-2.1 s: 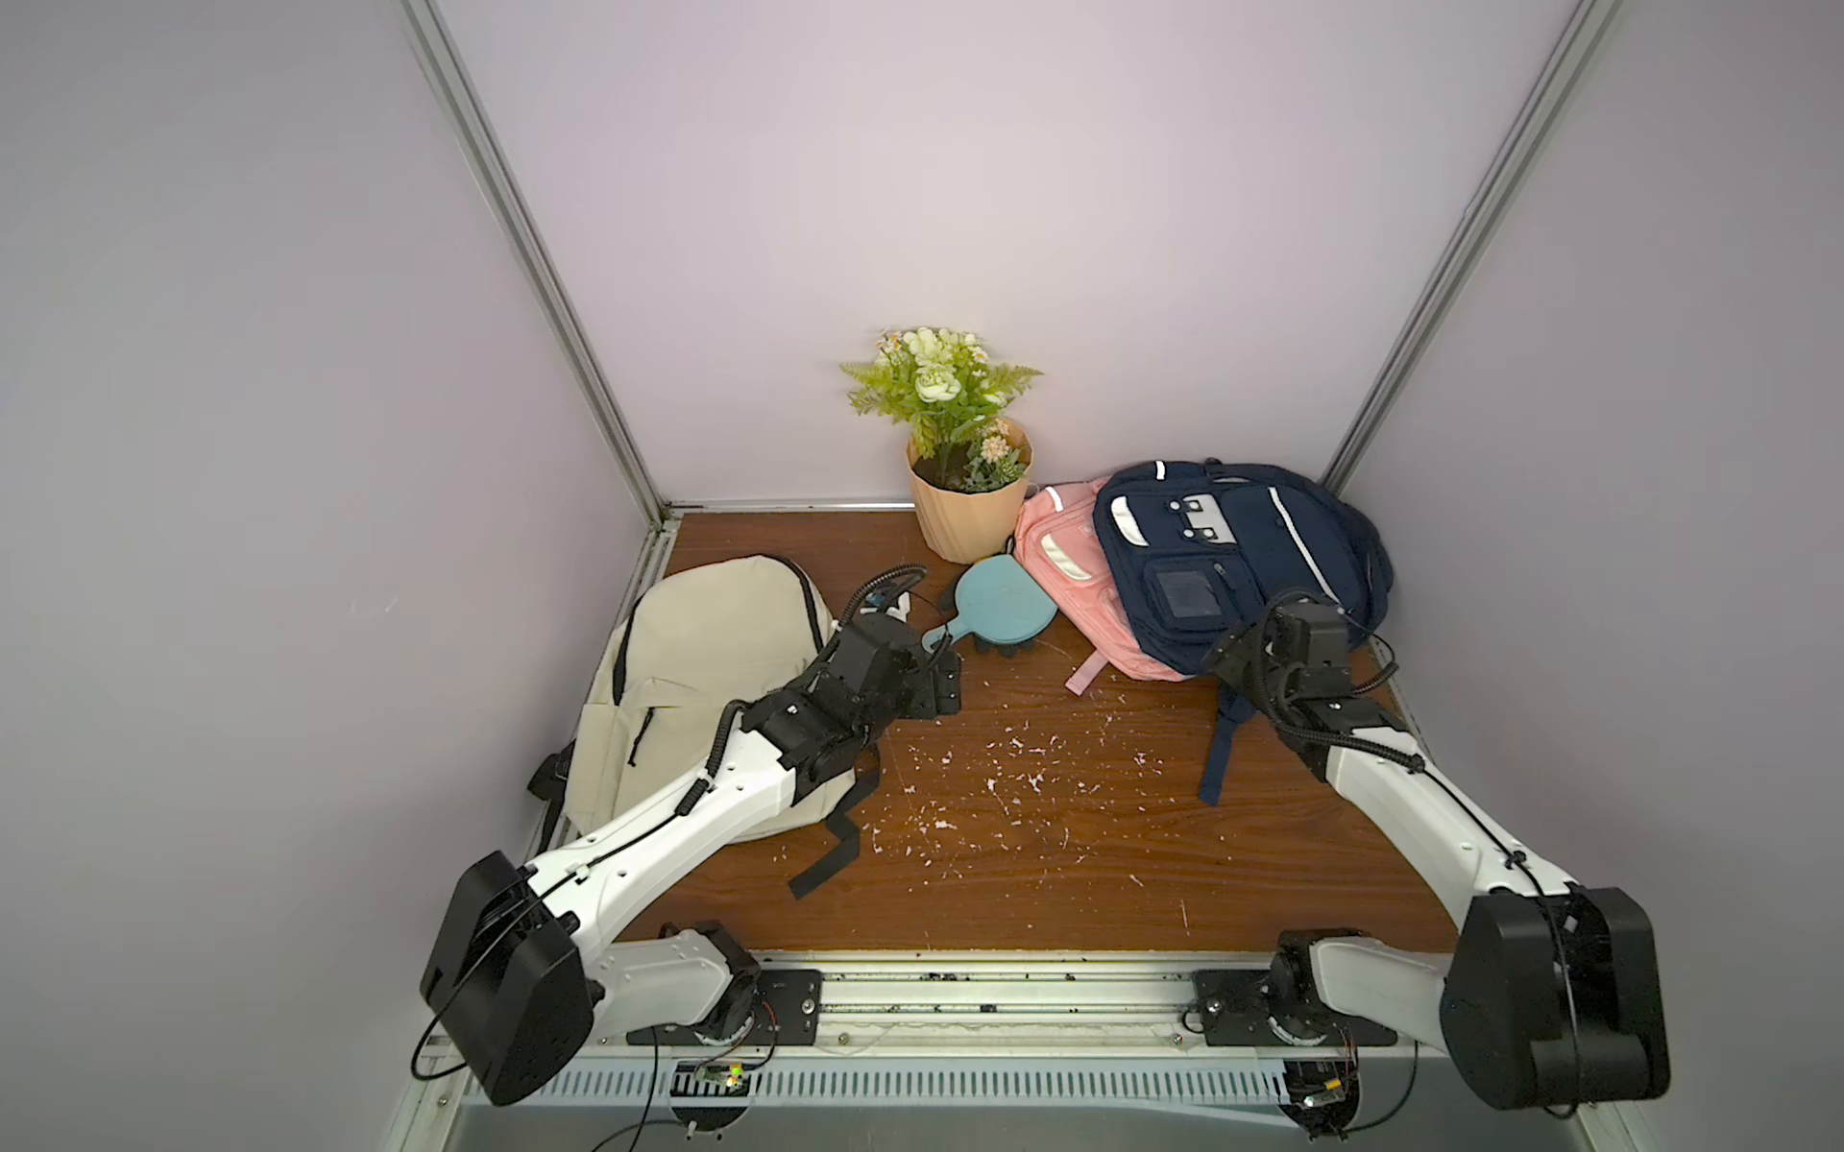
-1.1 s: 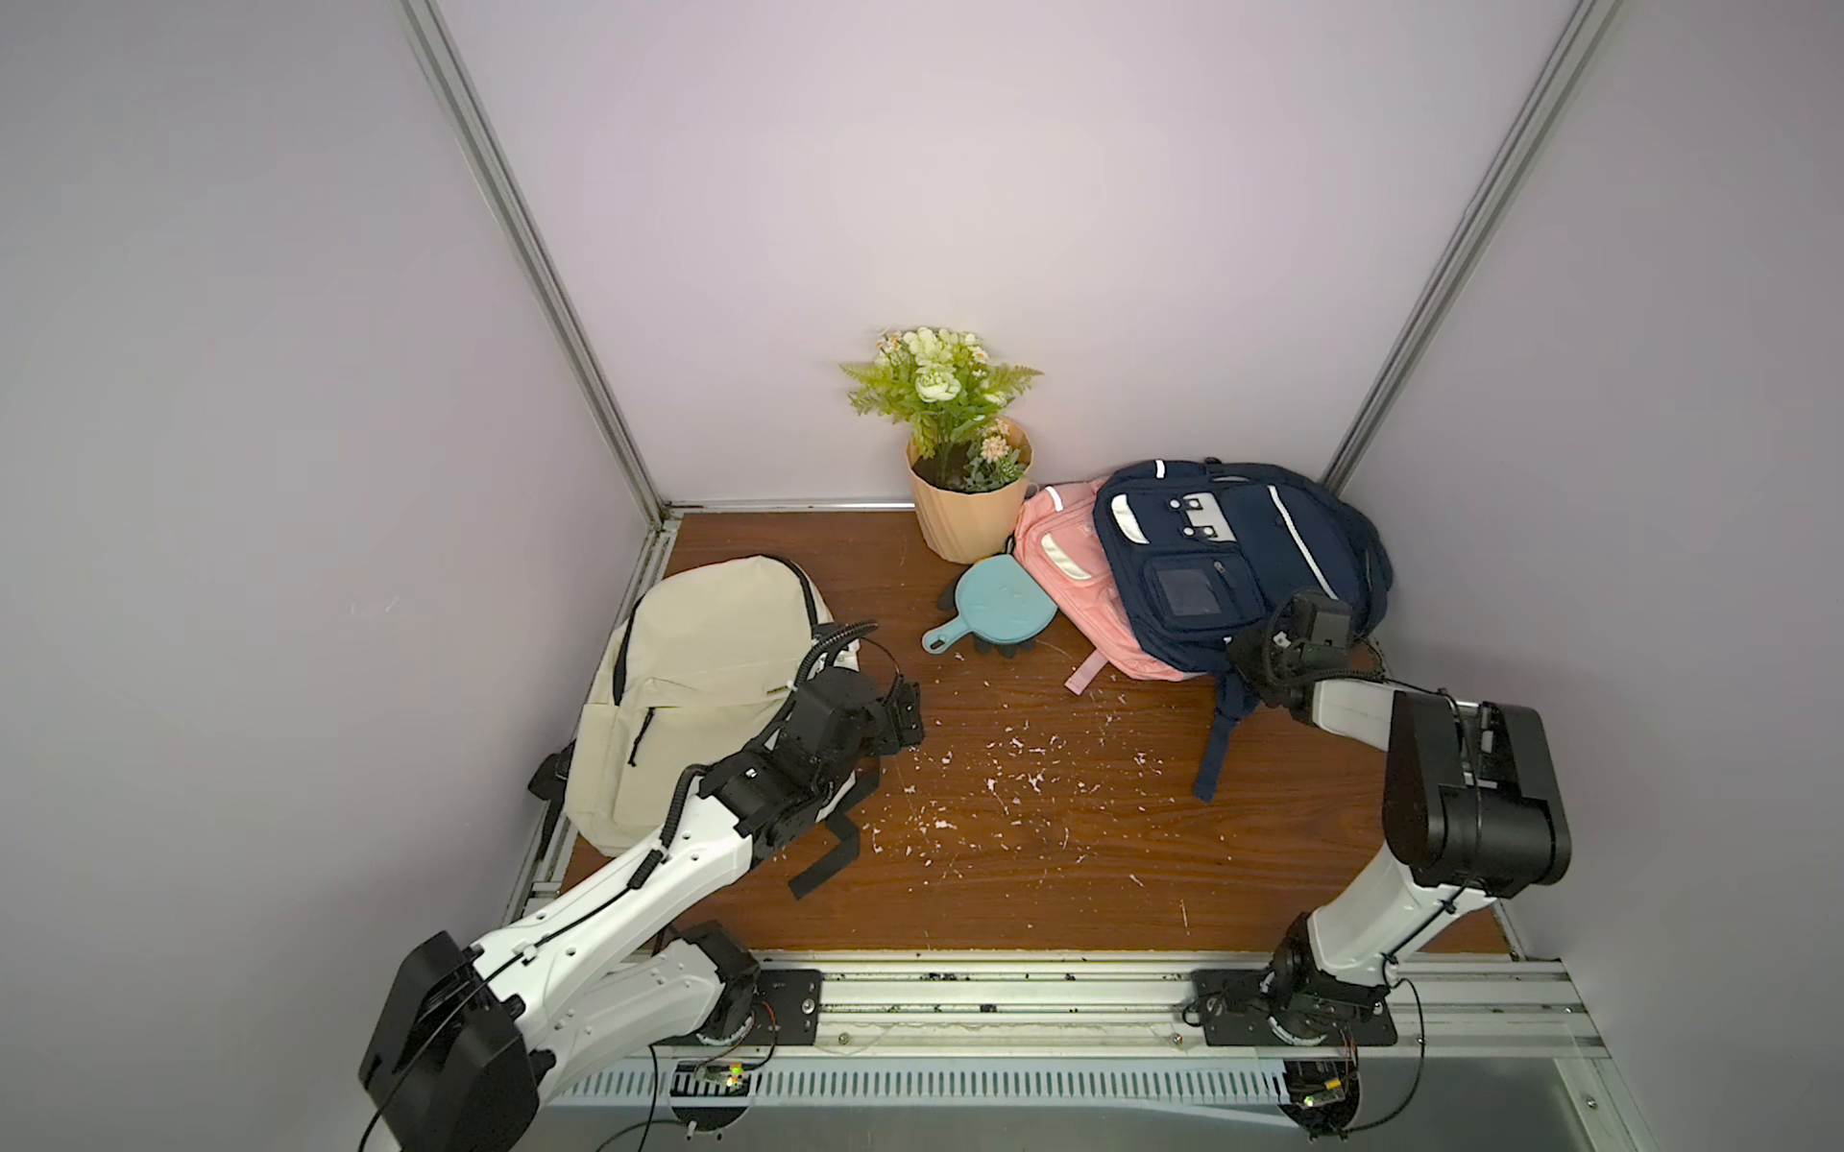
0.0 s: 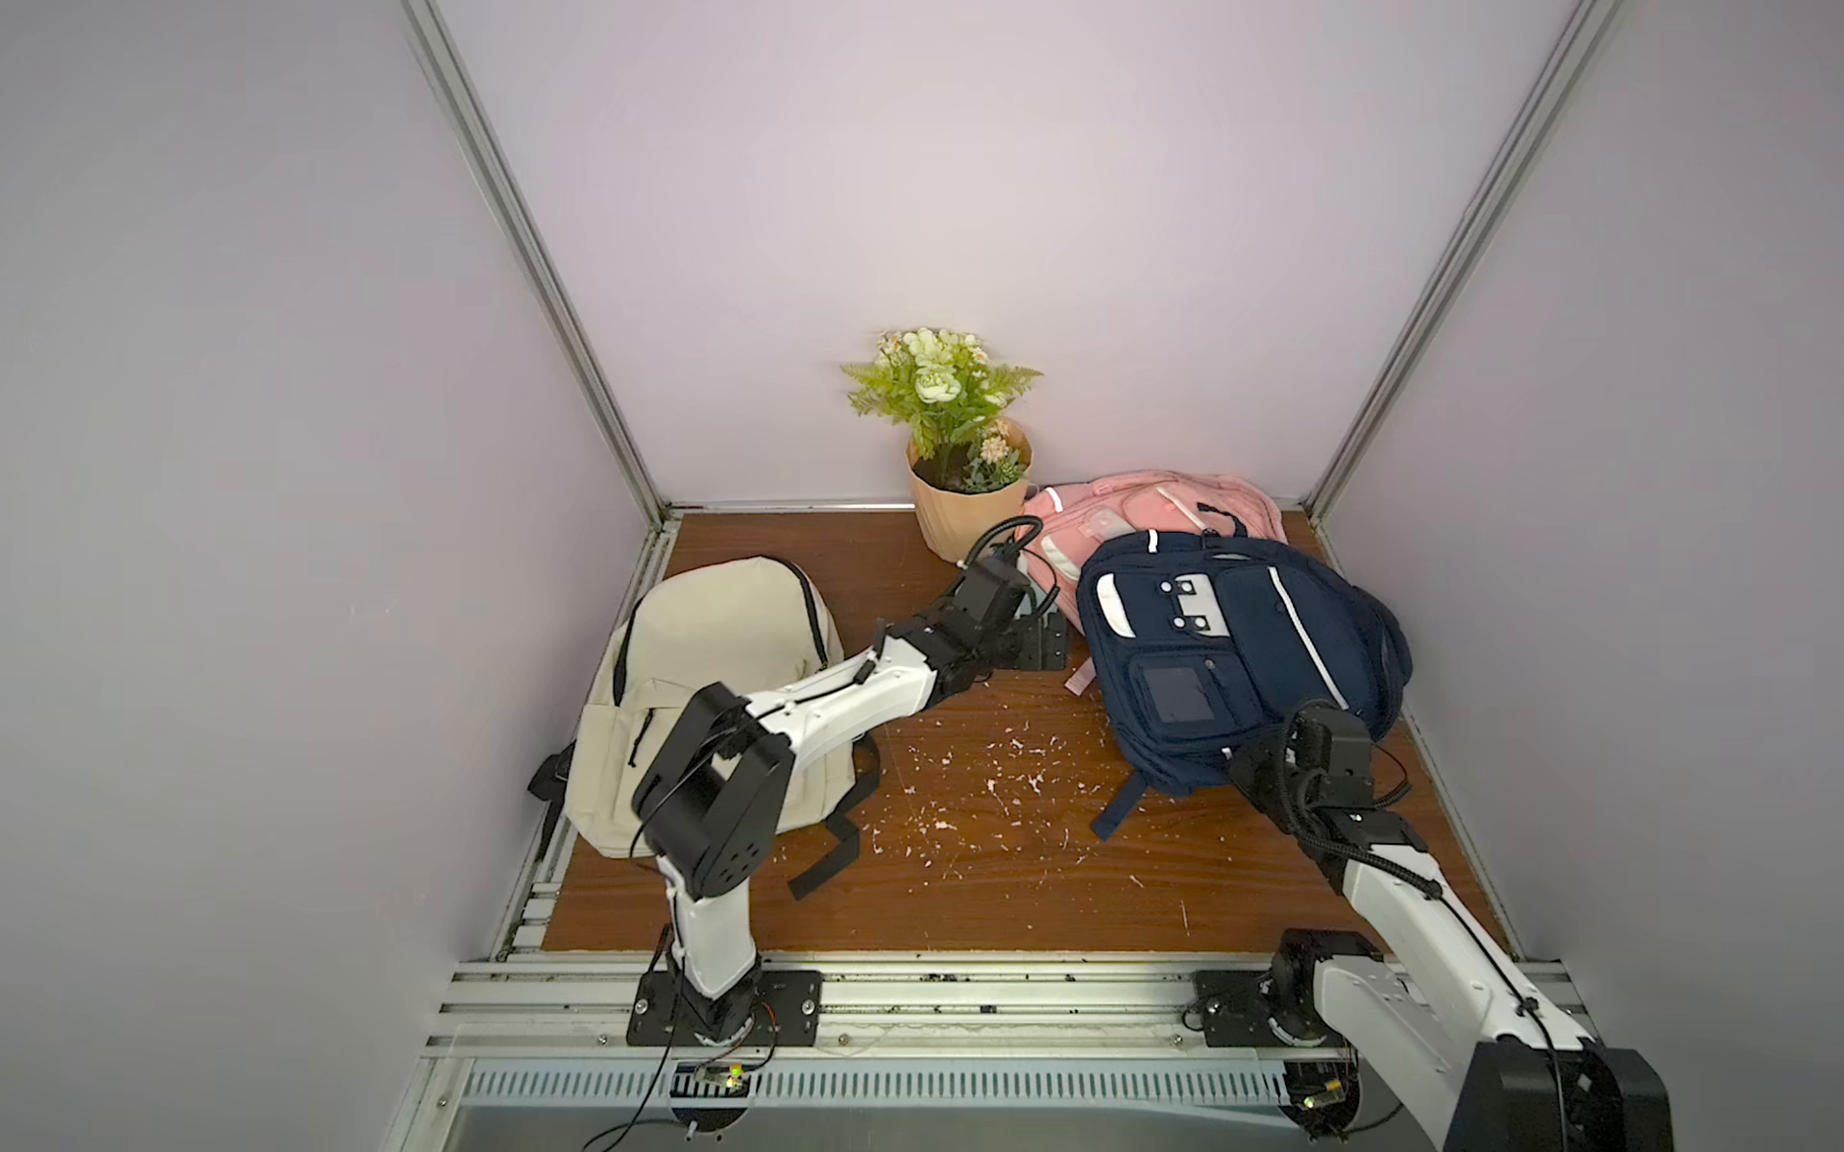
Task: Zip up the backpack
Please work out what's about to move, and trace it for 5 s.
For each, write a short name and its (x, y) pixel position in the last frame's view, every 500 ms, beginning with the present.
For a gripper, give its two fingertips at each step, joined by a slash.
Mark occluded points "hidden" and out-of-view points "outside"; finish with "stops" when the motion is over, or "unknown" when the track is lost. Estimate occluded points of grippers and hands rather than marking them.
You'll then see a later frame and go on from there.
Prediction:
navy blue backpack: (1239, 657) (1250, 657) (1233, 665) (1199, 665) (1165, 665) (1164, 663) (1174, 660) (1141, 679) stops
left gripper: (1063, 628)/(1057, 665) (1126, 628)/(1121, 662) (1129, 602)/(1118, 631) (1091, 648)/(1083, 678) (1054, 694)/(1047, 725) (1060, 676)/(1053, 706) (1079, 631)/(1069, 658) (1051, 611)/(1039, 635) (1051, 634)/(1039, 658) (1079, 683)/(1065, 708) (1106, 732)/(1092, 757)
right gripper: (1227, 766)/(1239, 749) (1230, 769)/(1242, 752) (1181, 772)/(1196, 752) (1196, 751)/(1210, 727) (1210, 730)/(1224, 702) (1226, 747)/(1240, 720) (1225, 777)/(1237, 754) (1165, 799)/(1178, 776) (1131, 812)/(1145, 789) (1123, 822)/(1137, 799) (1115, 832)/(1129, 809)

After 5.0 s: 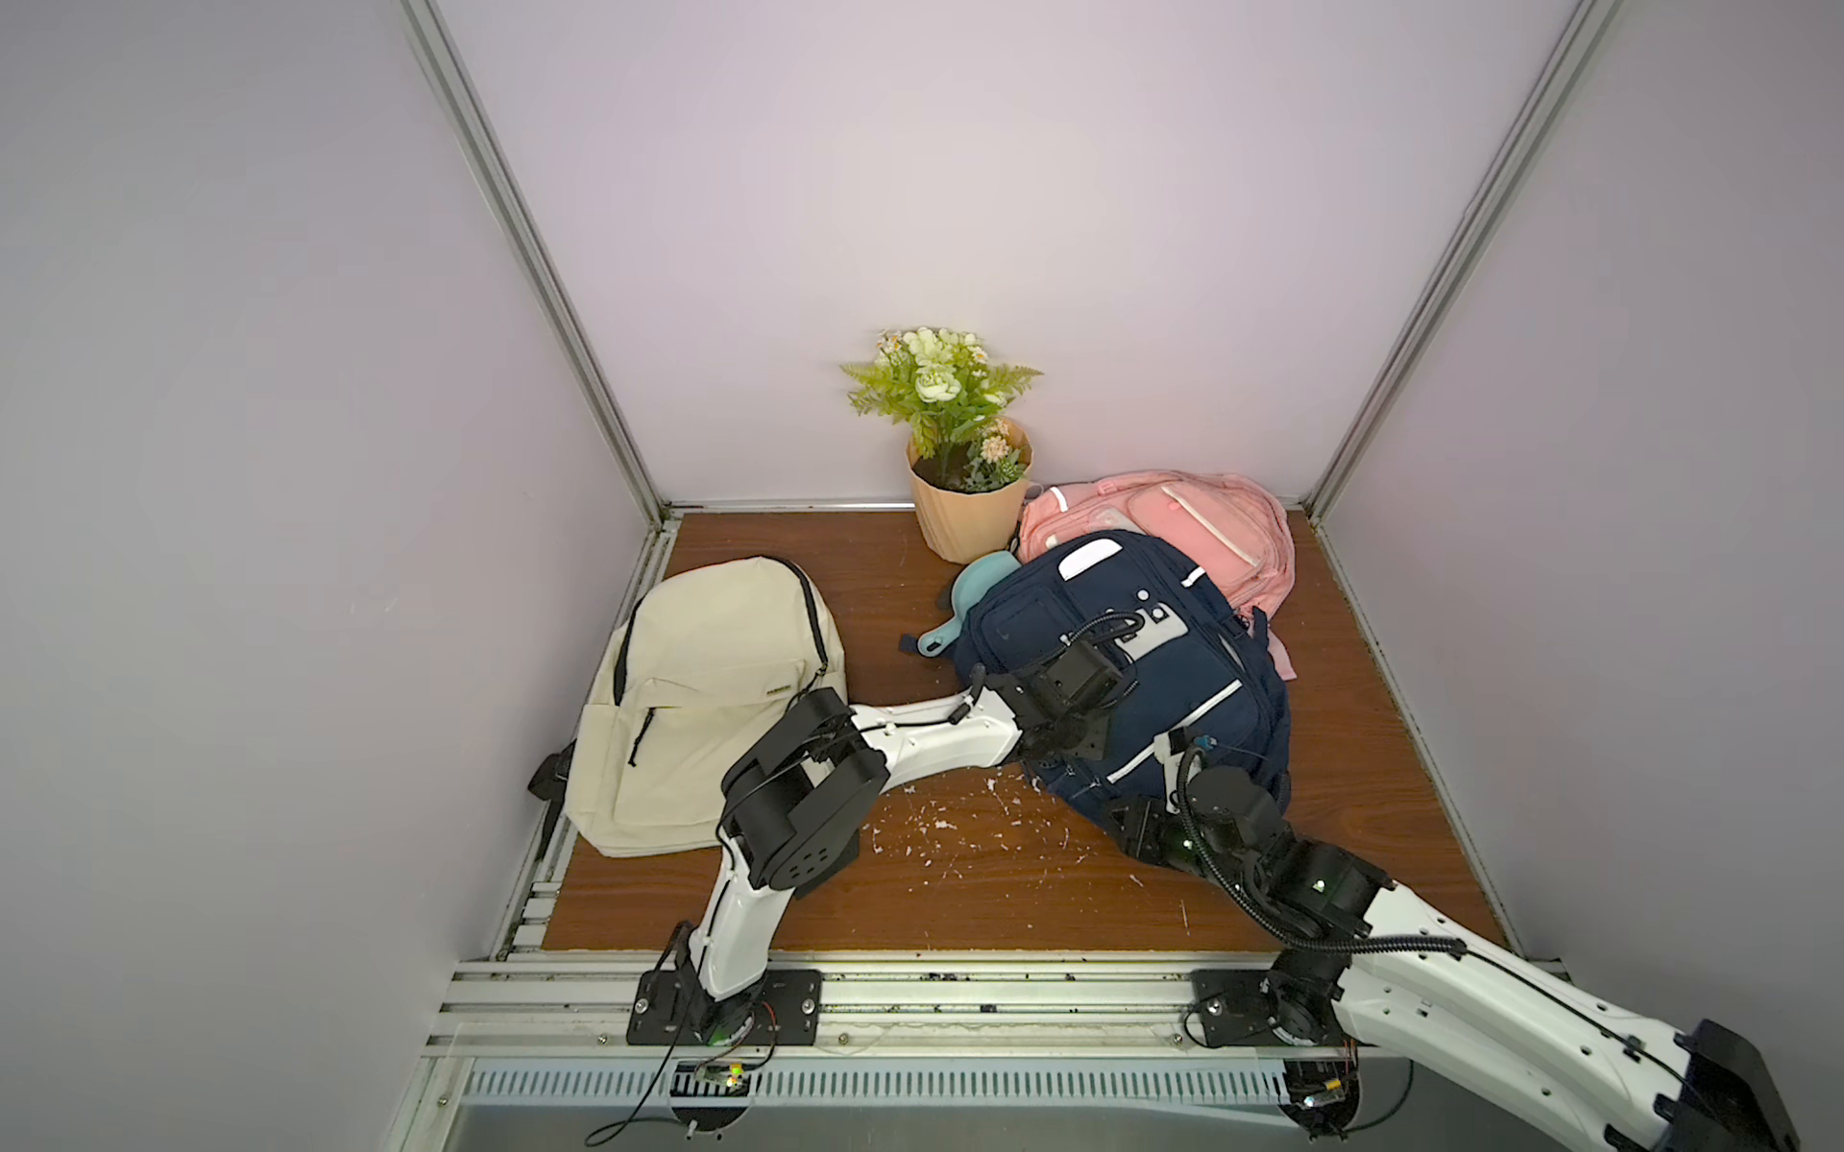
navy blue backpack: (1129, 685) (1133, 685) (1137, 685) (1139, 685) (1141, 685) (1137, 684) (1132, 683) (1126, 685) (1110, 700) (1098, 717) (1098, 717)
left gripper: (1106, 732)/(1092, 757) (1104, 734)/(1089, 759) (1101, 737)/(1087, 760) (1103, 737)/(1088, 760) (1106, 737)/(1091, 760) (1108, 719)/(1093, 745) (1107, 703)/(1093, 731) (1088, 724)/(1075, 750) (1047, 768)/(1039, 792) (1037, 789)/(1032, 806) (1037, 792)/(1032, 809)
right gripper: (1115, 832)/(1129, 809) (1103, 822)/(1118, 800) (1091, 811)/(1106, 791) (1091, 811)/(1105, 791) (1099, 814)/(1113, 794) (1116, 822)/(1130, 802) (1129, 828)/(1144, 808) (1121, 837)/(1135, 816) (1082, 858)/(1091, 835) (1049, 870)/(1057, 847) (1063, 876)/(1072, 852)

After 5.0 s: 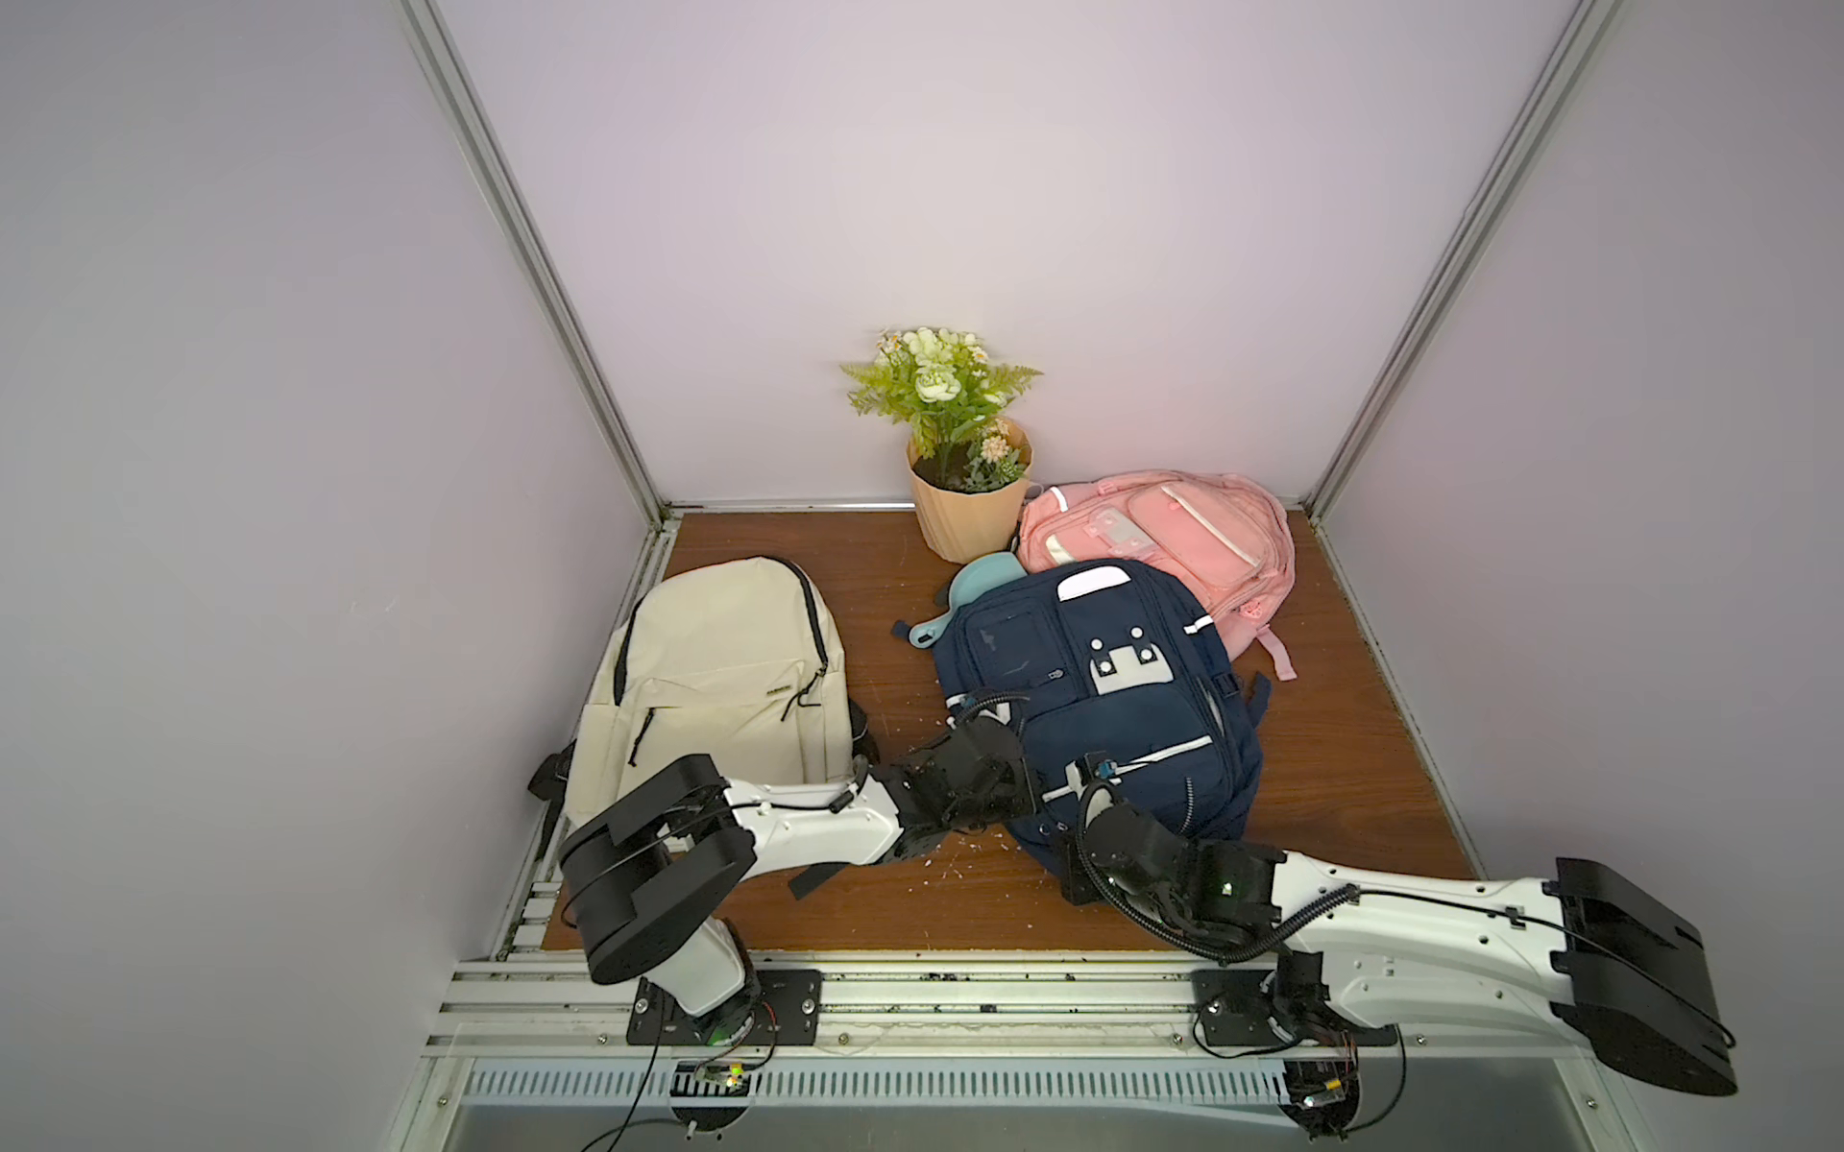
navy blue backpack: (1098, 717) (1092, 723) (1075, 729) (1062, 732) (1045, 743) (1041, 743) (1024, 739) stops
left gripper: (1037, 792)/(1032, 809) (1020, 789)/(1014, 806) (1007, 789)/(1001, 809) (1023, 809)/(1015, 829) (1059, 841)/(1050, 861) (1051, 843)/(1045, 861) (1037, 849)/(1031, 866) (1034, 846)/(1028, 863) (1032, 844)/(1026, 861) (1052, 829)/(1046, 847) (1060, 829)/(1055, 846)
right gripper: (1063, 876)/(1072, 852) (1086, 876)/(1095, 852) (1137, 842)/(1143, 819) (1139, 838)/(1144, 815) (1108, 847)/(1108, 824) (1100, 833)/(1100, 812) (1113, 811)/(1112, 791) (1124, 786)/(1122, 766) (1126, 778)/(1124, 757) (1116, 799)/(1114, 779) (1112, 808)/(1109, 787)

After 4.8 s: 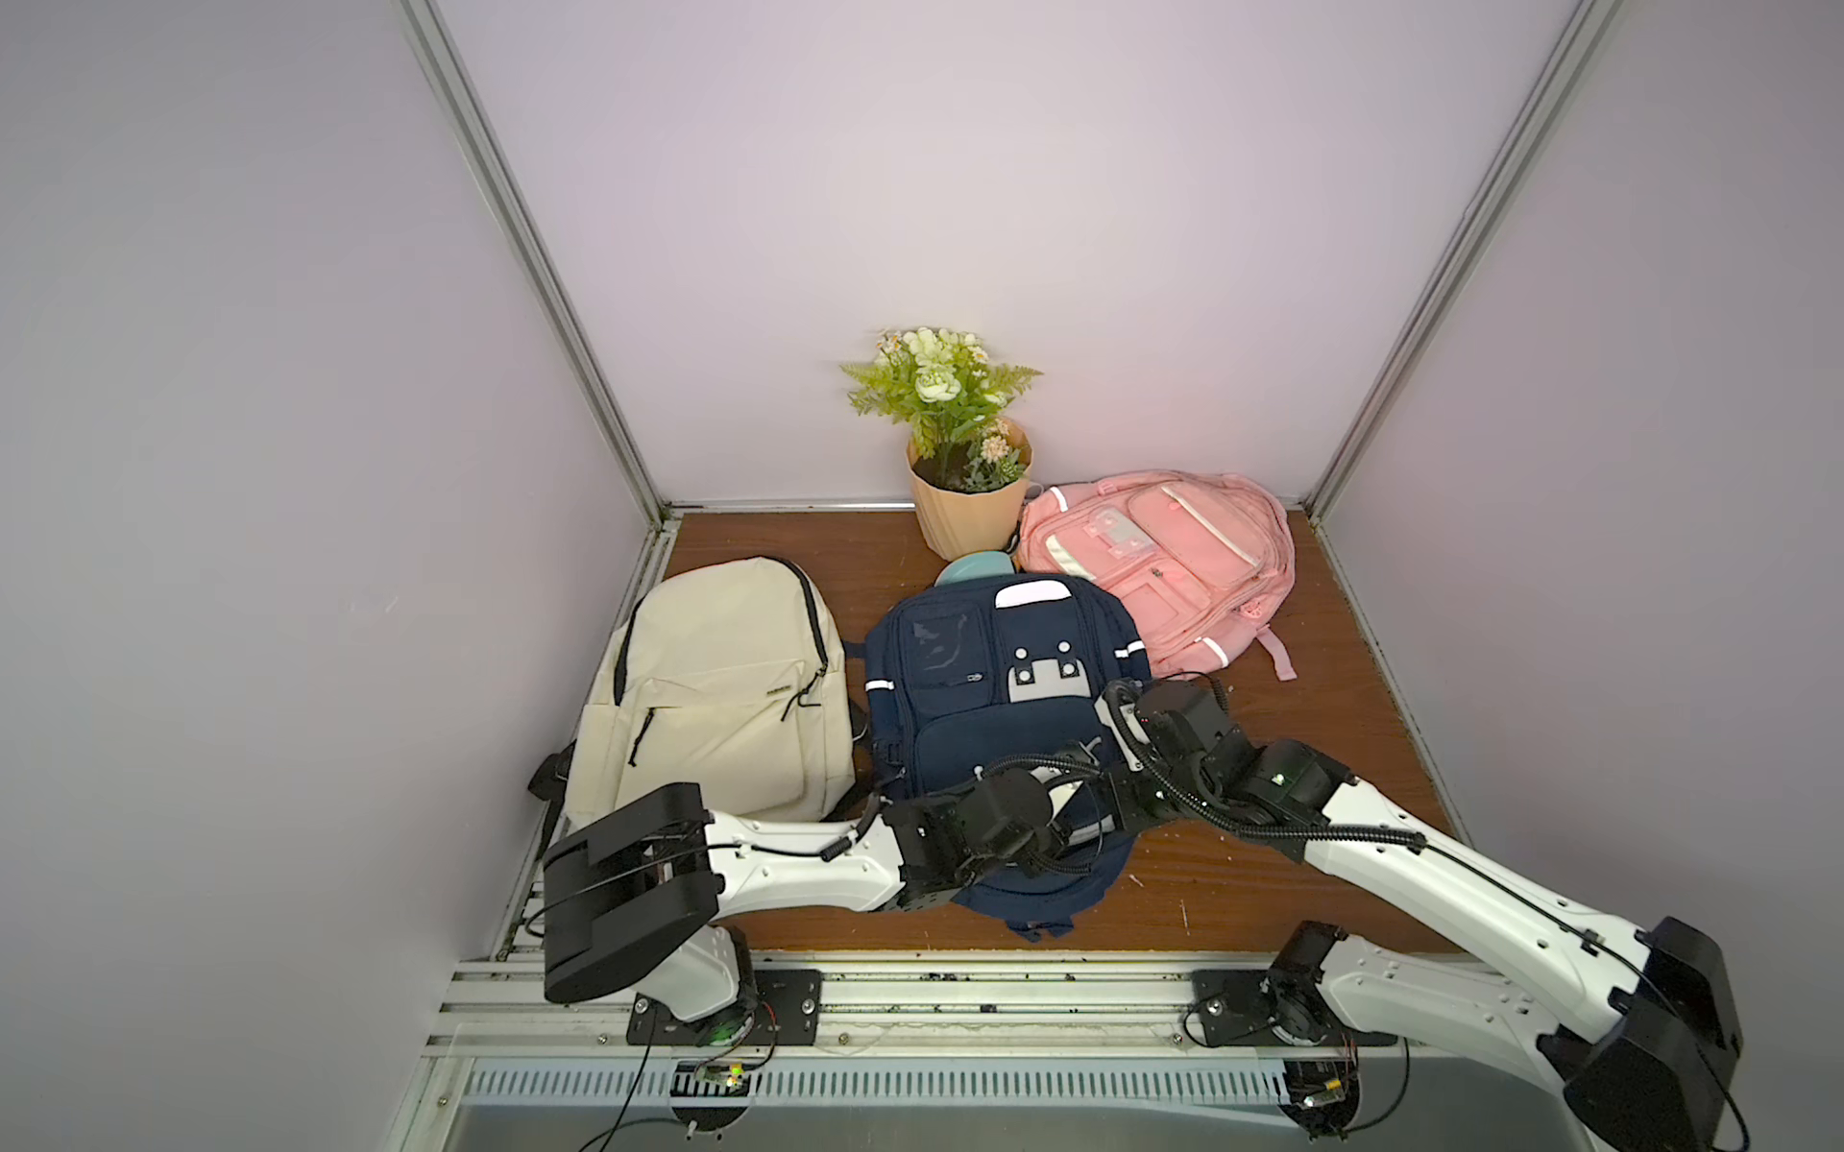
left gripper: (1066, 827)/(1060, 844) (1052, 832)/(1046, 850) (1057, 827)/(1051, 844) (1063, 829)/(1057, 847) (1069, 827)/(1063, 844) (1092, 809)/(1089, 829) (1098, 821)/(1092, 841) (1075, 838)/(1066, 855) (1069, 841)/(1060, 858) (1052, 831)/(1043, 849) (1023, 781)/(1015, 804)
right gripper: (1112, 806)/(1109, 786) (1112, 809)/(1109, 789) (1128, 766)/(1123, 746) (1132, 760)/(1126, 740) (1129, 789)/(1124, 769) (1115, 804)/(1112, 783) (1124, 801)/(1118, 780) (1124, 775)/(1118, 755) (1112, 780)/(1109, 760) (1116, 772)/(1116, 751) (1149, 757)/(1151, 733)

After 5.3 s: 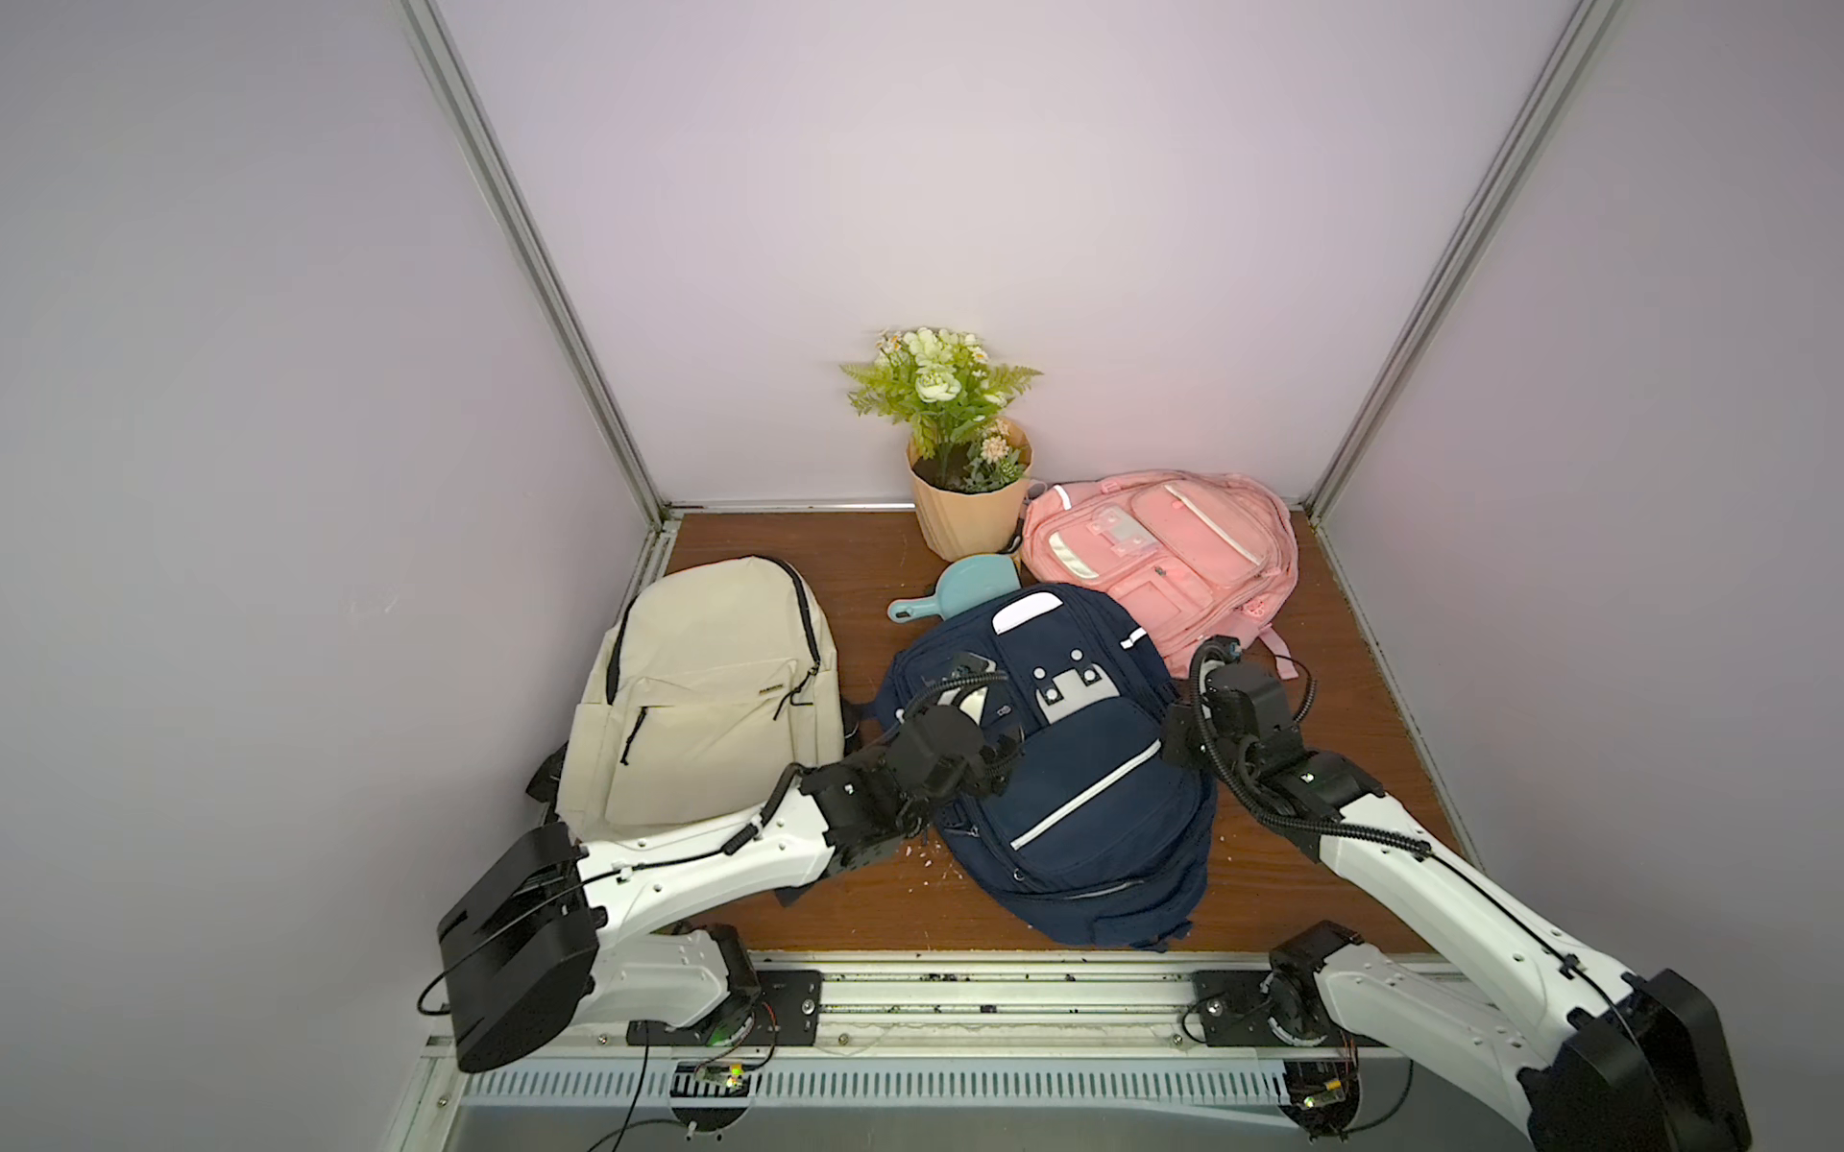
navy blue backpack: (1057, 766) (1056, 766) (1058, 771) (1043, 776) (1009, 772) (996, 770) (999, 771) (1000, 772) (998, 772) (982, 766) (966, 760)
left gripper: (1008, 755)/(1000, 780) (969, 701)/(958, 728) (948, 695)/(936, 718) (911, 738)/(901, 759) (862, 791)/(853, 809) (851, 815)/(842, 832) (857, 815)/(848, 832) (859, 815)/(850, 832) (862, 810)/(853, 828) (849, 776)/(840, 794) (832, 744)/(823, 764)
right gripper: (1167, 749)/(1170, 723) (1159, 771)/(1165, 746) (1160, 791)/(1167, 765) (1151, 768)/(1156, 742) (1104, 689)/(1109, 660) (1054, 716)/(1059, 687) (1009, 865)/(1015, 840) (969, 918)/(974, 895) (945, 924)/(950, 901) (958, 920)/(963, 897) (967, 921)/(973, 898)

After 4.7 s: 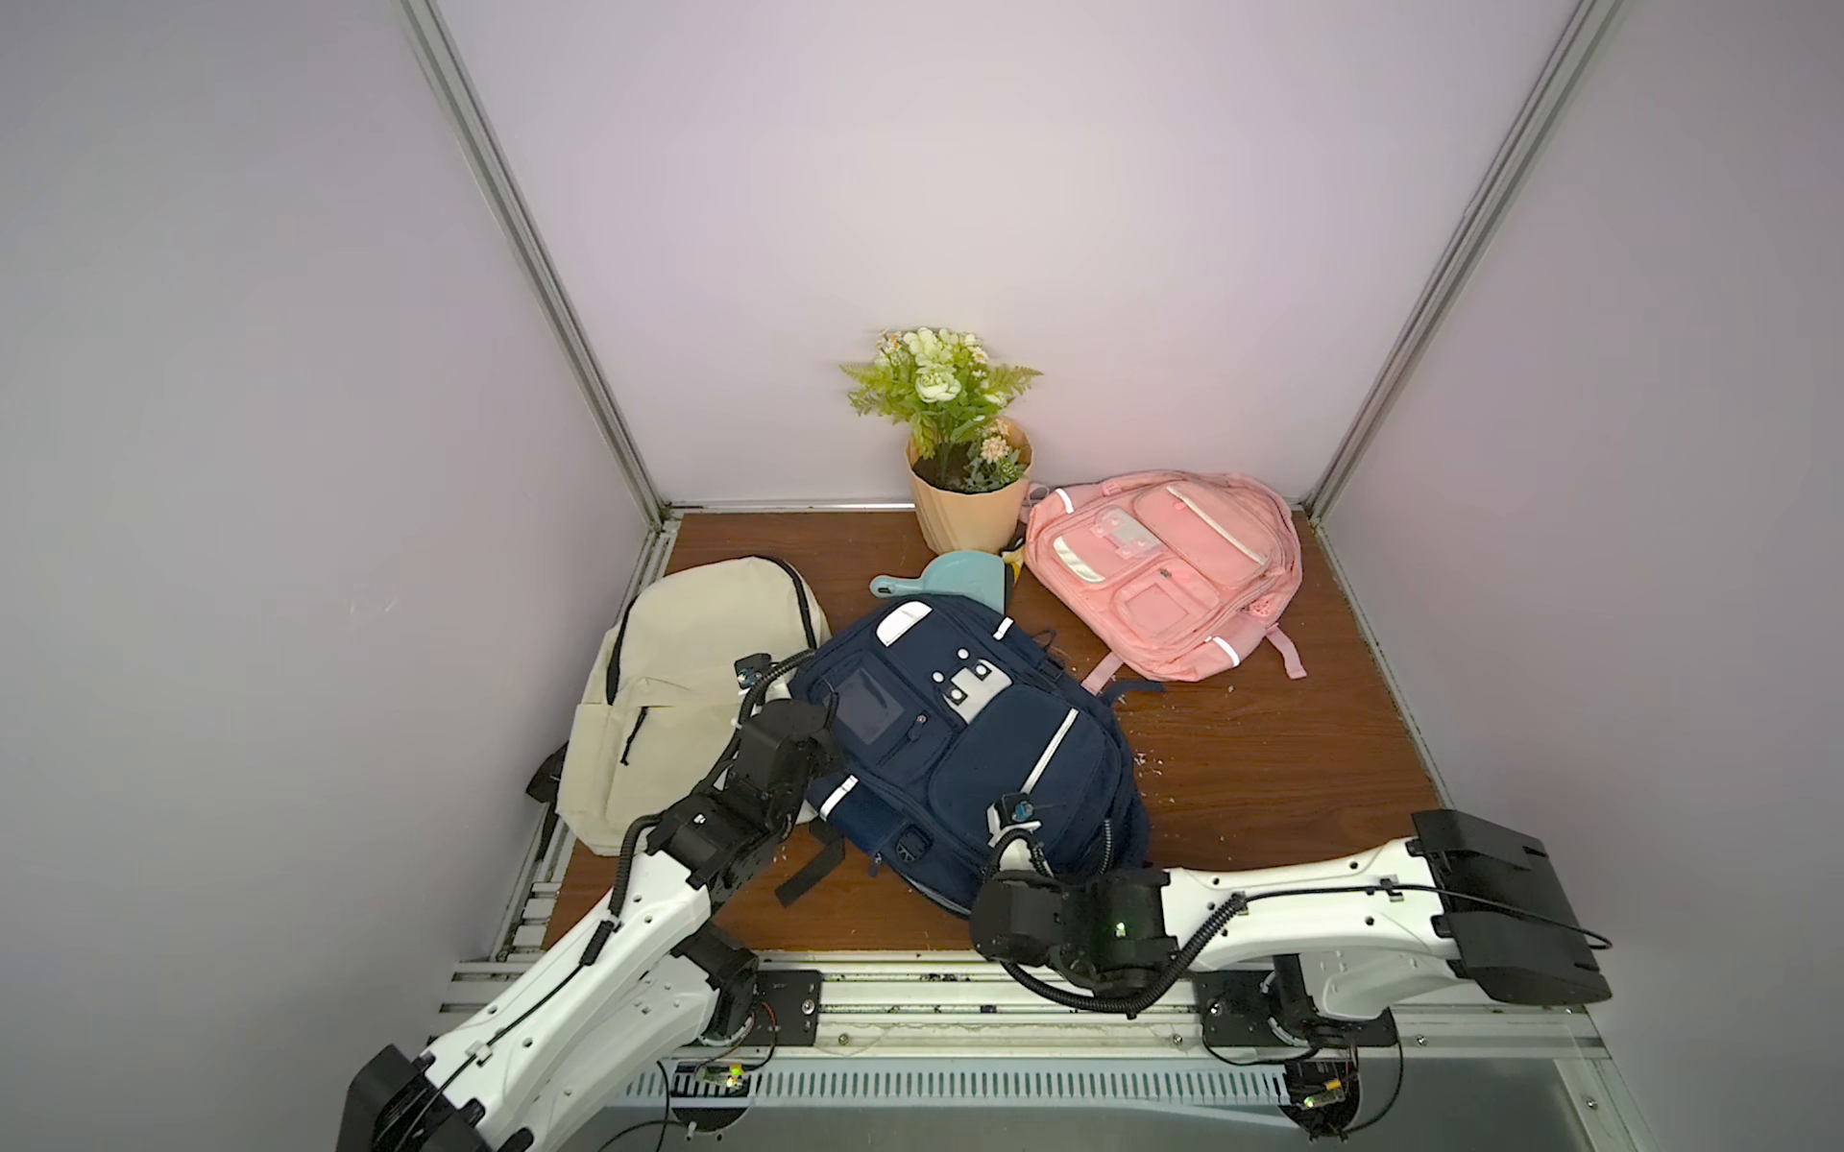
navy blue backpack: (968, 760) (963, 760) (949, 757) (942, 757) (940, 756) (931, 746) (921, 732) (911, 733) stops
left gripper: (836, 749)/(827, 769) (828, 739)/(820, 759) (855, 802)/(849, 821) (878, 816)/(869, 833) (884, 800)/(875, 818) (879, 767)/(870, 787) (867, 730)/(858, 750) (862, 759)/(854, 779) (859, 803)/(851, 823) stops
right gripper: (974, 919)/(980, 896) (962, 924)/(968, 900) (930, 925)/(936, 902) (921, 926)/(927, 903) (964, 910)/(970, 887) (1044, 875)/(1050, 852) (1005, 871)/(1013, 848) (972, 870)/(980, 847) (942, 870)/(948, 847) (964, 858)/(968, 834) (1015, 838)/(1017, 813)

